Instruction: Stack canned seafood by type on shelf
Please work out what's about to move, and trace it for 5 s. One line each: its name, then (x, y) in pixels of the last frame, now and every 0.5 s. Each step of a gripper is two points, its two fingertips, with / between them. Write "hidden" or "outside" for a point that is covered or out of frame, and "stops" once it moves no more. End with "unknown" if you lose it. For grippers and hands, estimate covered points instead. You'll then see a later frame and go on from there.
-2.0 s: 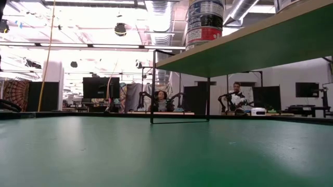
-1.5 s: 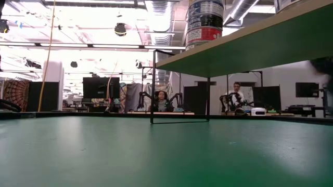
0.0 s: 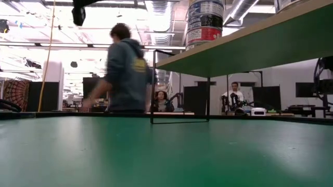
robot's left gripper: outside (92, 11)/(91, 4) (80, 12)/(78, 5) (79, 11)/(77, 4) (78, 13)/(77, 6) (76, 13)/(74, 7) (71, 15)/(70, 14) (67, 35)/(67, 35) (64, 42)/(64, 42) stops
robot's right gripper: outside outside outside outside outside outside/(261, 2) outside/(259, 24) (255, 32)/(255, 48) (252, 48)/(254, 62) (252, 52)/(255, 65) (252, 52)/(255, 65)

